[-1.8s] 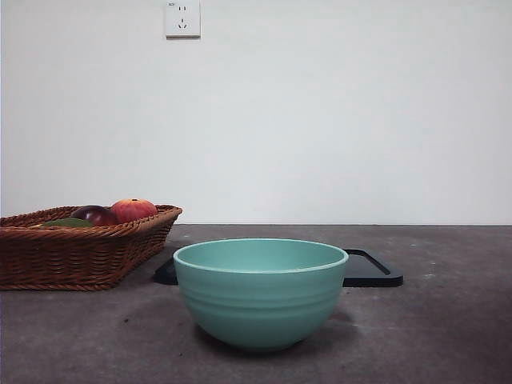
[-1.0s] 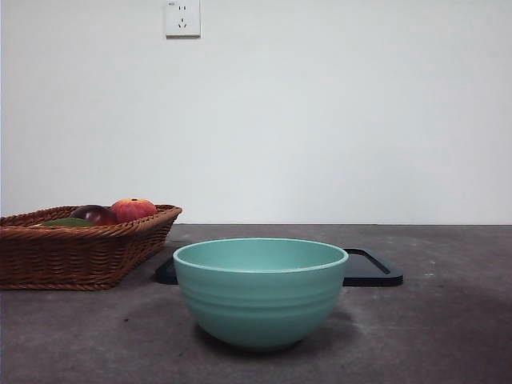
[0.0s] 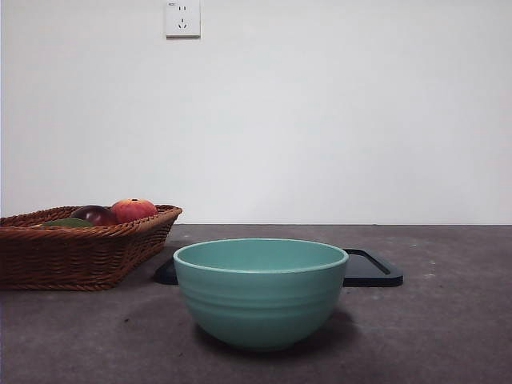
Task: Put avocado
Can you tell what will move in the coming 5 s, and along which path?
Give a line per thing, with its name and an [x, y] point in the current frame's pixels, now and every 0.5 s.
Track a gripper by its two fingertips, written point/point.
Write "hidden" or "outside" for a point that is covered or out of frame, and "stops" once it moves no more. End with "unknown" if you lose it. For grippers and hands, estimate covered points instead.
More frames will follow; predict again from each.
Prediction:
green avocado: [66, 239] [66, 239] [66, 239] [66, 239] [66, 239] [66, 239] [66, 239] [61, 203] [169, 134] [251, 213] [259, 270]
left gripper: outside outside outside outside outside [0, 120]/[65, 102] [25, 218]/[100, 205] [36, 209]/[99, 209] [143, 154]/[212, 142] [219, 229]/[295, 229] [223, 285]/[299, 287]

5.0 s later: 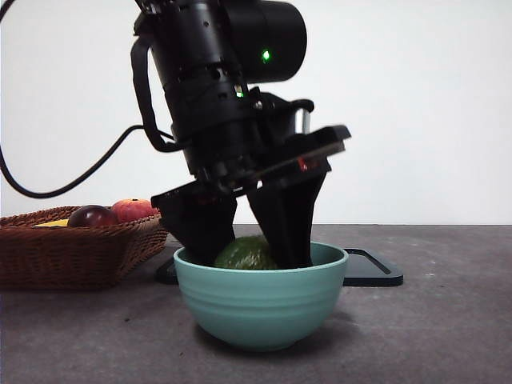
green avocado: [258, 272] [267, 289] [266, 290] [266, 290] [266, 290] [261, 289] [256, 288] [265, 246] [268, 230] [258, 241] [258, 241]
teal bowl: [261, 293] [261, 294] [261, 294] [261, 294] [261, 294] [261, 294] [259, 294] [268, 248] [269, 229] [259, 242] [259, 242]
left gripper: [222, 286]/[298, 288] [239, 265]/[332, 258] [179, 46]/[252, 0] outside outside outside outside outside outside outside outside
right gripper: outside outside outside outside [320, 77]/[397, 142] [299, 239]/[387, 251] [315, 286]/[359, 286] [323, 238]/[332, 238] [313, 223]/[319, 226] [296, 236]/[306, 242] [283, 158]/[349, 169]

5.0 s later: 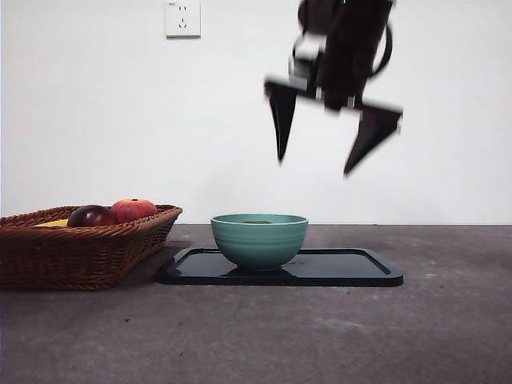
right gripper: [280, 163]/[346, 175] [344, 28]/[426, 31] outside outside outside outside outside outside outside outside outside

